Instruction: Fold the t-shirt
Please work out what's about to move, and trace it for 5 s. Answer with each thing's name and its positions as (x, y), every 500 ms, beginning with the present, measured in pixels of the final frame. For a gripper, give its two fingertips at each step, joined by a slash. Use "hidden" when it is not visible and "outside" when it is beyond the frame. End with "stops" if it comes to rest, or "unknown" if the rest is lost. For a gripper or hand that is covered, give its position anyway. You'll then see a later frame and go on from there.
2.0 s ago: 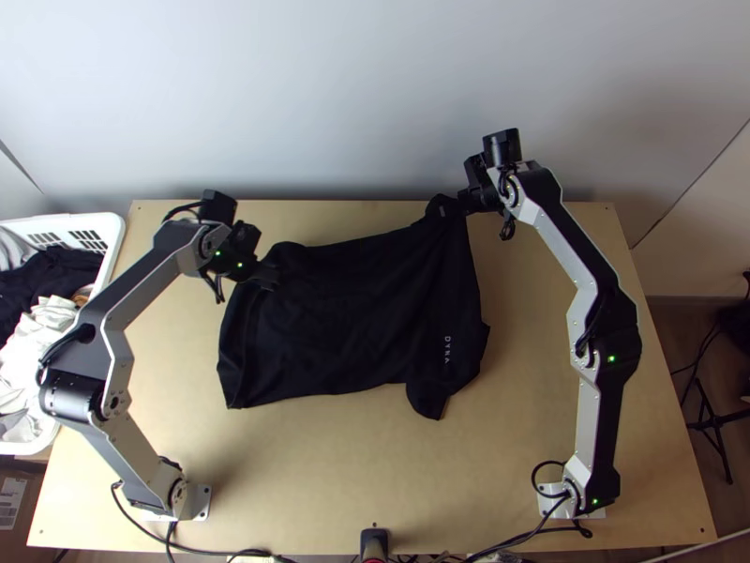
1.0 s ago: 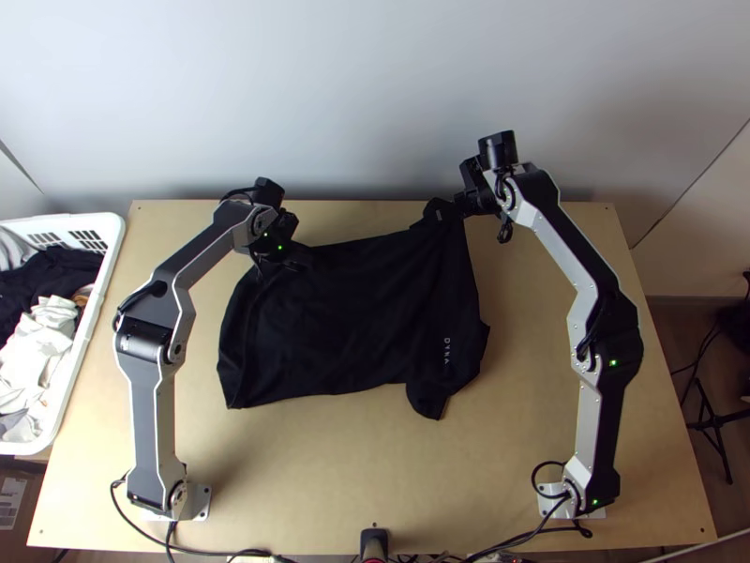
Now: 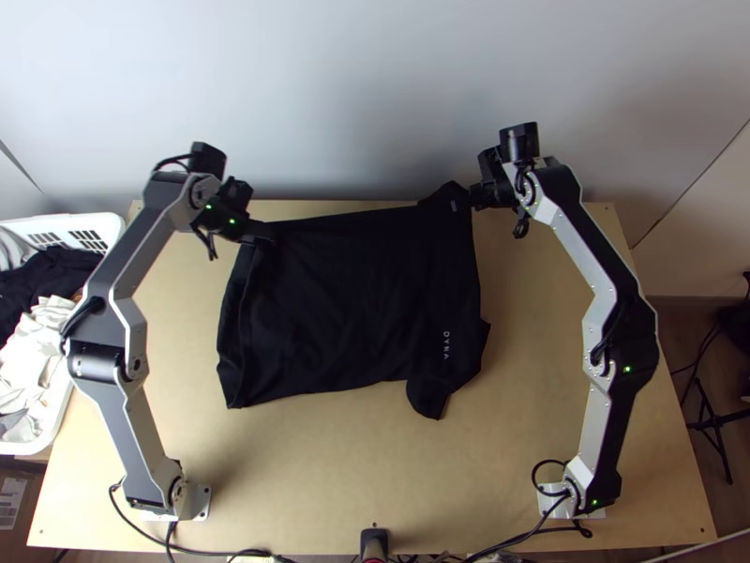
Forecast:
black t-shirt: (360, 299) (360, 294) (361, 295) (363, 295) (368, 299) (375, 304) stops
robot's left gripper: (263, 244)/(264, 244) (253, 246)/(253, 246) (242, 252)/(243, 252) (243, 241)/(245, 241) (267, 241)/(279, 242) (284, 245)/(296, 247) (302, 240)/(313, 242) (300, 242)/(307, 243) (296, 239)/(305, 240) (296, 247)/(310, 248) (297, 252)/(308, 253)
robot's right gripper: (474, 194)/(474, 194) (483, 183)/(483, 183) (491, 179)/(491, 179) (489, 176)/(489, 176) (482, 176)/(482, 176) (477, 179)/(477, 179) (475, 182)/(475, 182) stops

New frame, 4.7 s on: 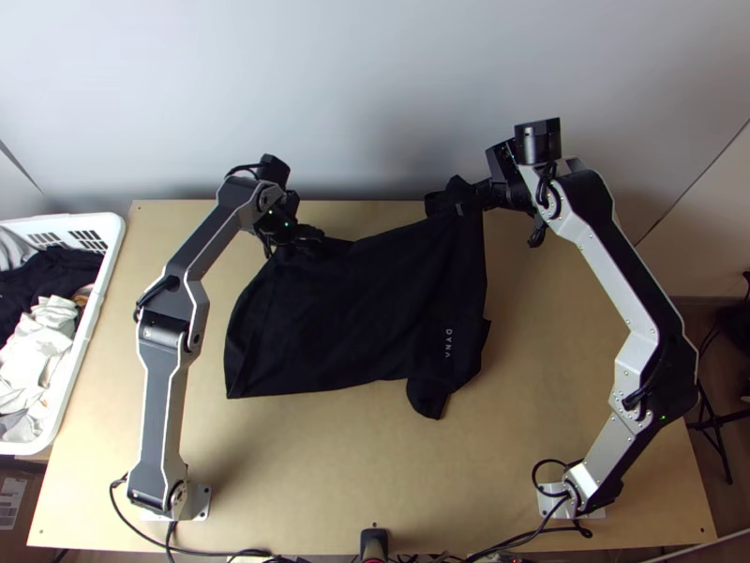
black t-shirt: (375, 305) (375, 305) (375, 289) (371, 250) (352, 204) (340, 272) (350, 337) (368, 350) (381, 356) (376, 332) (370, 311)
robot's left gripper: (296, 249)/(311, 250) (300, 253)/(302, 253) (283, 213)/(283, 213) (219, 145)/(219, 145) (92, 97)/(92, 97) outside (44, 281)/(44, 281) (176, 263)/(176, 263) (214, 243)/(214, 243) (222, 220)/(222, 220) (232, 208)/(232, 208)
robot's right gripper: (478, 187)/(478, 187) (478, 187)/(478, 187) (488, 173)/(488, 173) (523, 132)/(523, 132) (587, 94)/(587, 94) (734, 142)/(734, 142) (683, 247)/(683, 247) (530, 243)/(530, 243) (495, 215)/(495, 215) (481, 198)/(481, 198) (472, 196)/(472, 196)

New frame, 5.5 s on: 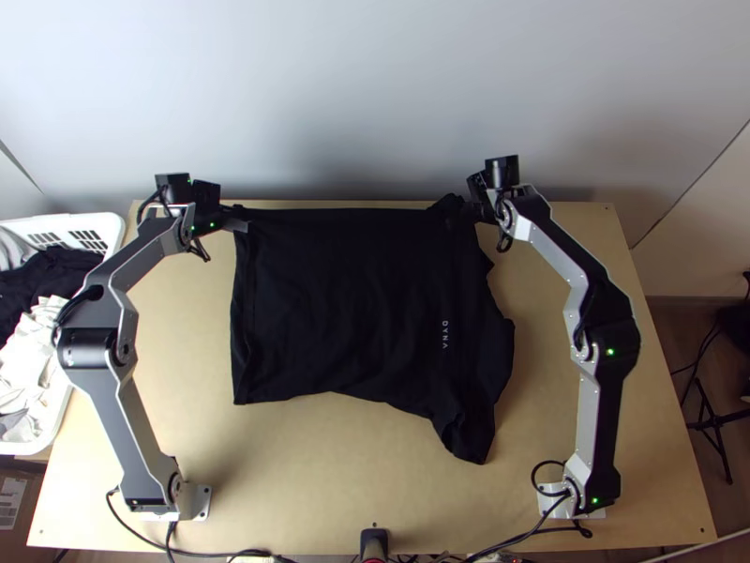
black t-shirt: (370, 312) (370, 319) (372, 329) (374, 335) stops
robot's left gripper: (236, 210)/(236, 210) (232, 226)/(232, 226) (229, 252)/(229, 252) (234, 288)/(234, 288) (239, 308)/(239, 308) (238, 313)/(243, 314) (224, 330)/(251, 341) (227, 383)/(252, 394) (235, 399)/(246, 404) (242, 404)/(242, 404) (241, 403)/(241, 403)
robot's right gripper: (471, 205)/(471, 205) (470, 223)/(470, 223) (480, 251)/(480, 251) (483, 283)/(483, 283) (483, 291)/(483, 291) (480, 300)/(487, 296) (475, 304)/(513, 284) (485, 320)/(525, 297) (480, 349)/(518, 323) (465, 415)/(492, 379) (461, 443)/(479, 408)

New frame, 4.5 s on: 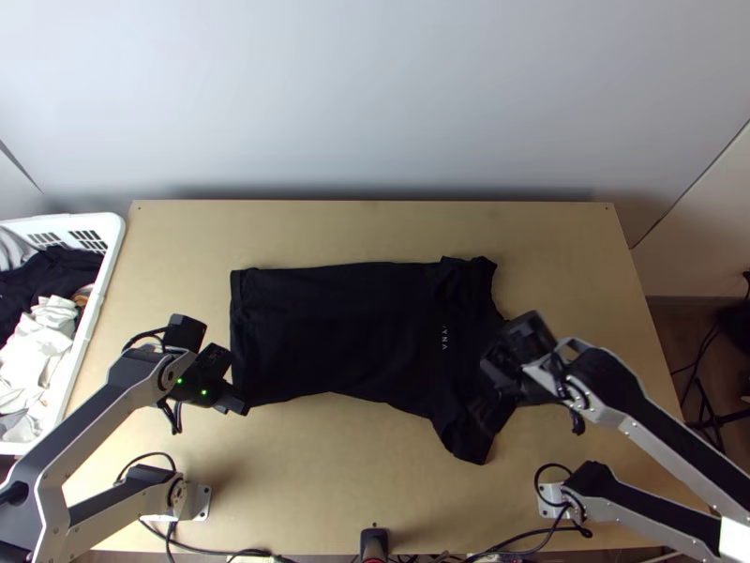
black t-shirt: (375, 338) (375, 338) (374, 336) (371, 331) (370, 321) (372, 312) (372, 306) (371, 300) stops
robot's left gripper: (242, 404)/(242, 404) (241, 403)/(241, 403) (232, 395)/(232, 395) (218, 372)/(218, 372) (216, 354)/(216, 354) (219, 315)/(219, 315) (221, 274)/(221, 274) (226, 260)/(226, 260) (231, 260)/(231, 260) (223, 259)/(244, 262) (220, 284)/(248, 287)
robot's right gripper: (465, 415)/(492, 379) (461, 443)/(479, 408) (455, 420)/(456, 418) (461, 377)/(462, 376) (477, 330)/(477, 330) (476, 285)/(476, 285) (467, 248)/(467, 248) (462, 234)/(462, 234) (458, 238)/(458, 238) (447, 241)/(475, 224) (432, 240)/(464, 218)

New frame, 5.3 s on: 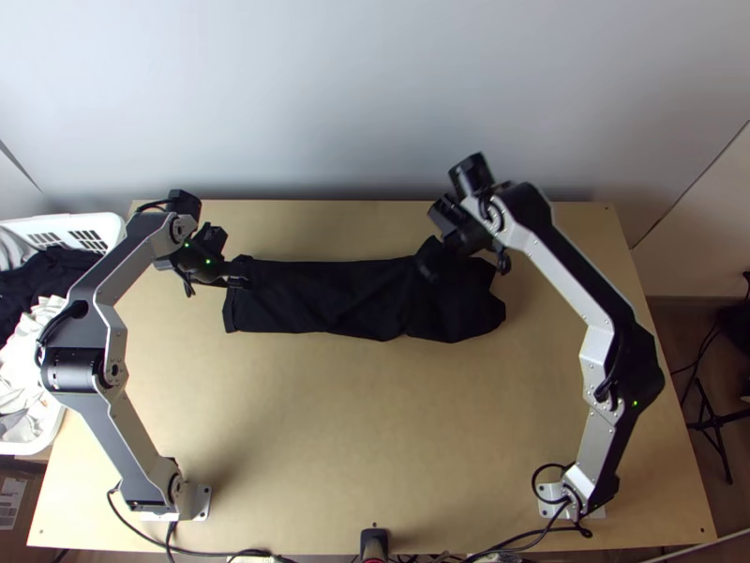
black t-shirt: (370, 297) (372, 297) (373, 298) (382, 297) (396, 294) (410, 292) (422, 292) (428, 296) stops
robot's left gripper: (224, 287)/(251, 289) (226, 285)/(254, 288) (248, 291)/(260, 293) (268, 268)/(269, 268) (304, 240)/(305, 240) (353, 238)/(354, 239) (409, 250)/(409, 251) (442, 274)/(443, 275) (441, 265)/(463, 284) (369, 248)/(392, 272) (328, 270)/(352, 293)
robot's right gripper: (416, 274)/(445, 248) (417, 303)/(444, 279) (423, 303)/(450, 281) (425, 308)/(452, 286) (426, 309)/(454, 290) (458, 279)/(491, 258) (504, 281)/(544, 264) (515, 302)/(556, 286) (513, 320)/(554, 304) (452, 307)/(484, 281) (388, 307)/(414, 279)

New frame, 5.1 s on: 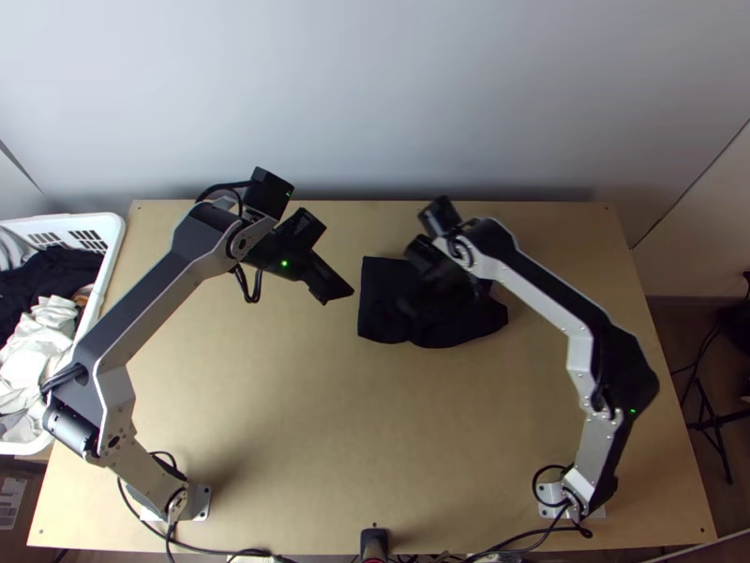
black t-shirt: (429, 298) (429, 298) (429, 298) (429, 298) (429, 298) (430, 299) (454, 294) (514, 280) (575, 267) (601, 263) (599, 263)
robot's left gripper: (327, 271)/(351, 295) (340, 276)/(363, 298) (343, 281)/(366, 302) (342, 279)/(365, 302) (310, 283)/(335, 307) (261, 307)/(289, 329) (244, 321)/(273, 341) (236, 330)/(266, 350) (224, 344)/(254, 366) (206, 359)/(238, 383) (176, 339)/(217, 358)
robot's right gripper: (401, 307)/(428, 282) (479, 317)/(511, 298) (450, 285)/(484, 266) (476, 310)/(508, 294) (441, 288)/(474, 266) (389, 305)/(416, 281) (410, 309)/(437, 290) (469, 283)/(500, 273) (541, 255)/(576, 258) (573, 242)/(607, 250) (571, 214)/(611, 218)

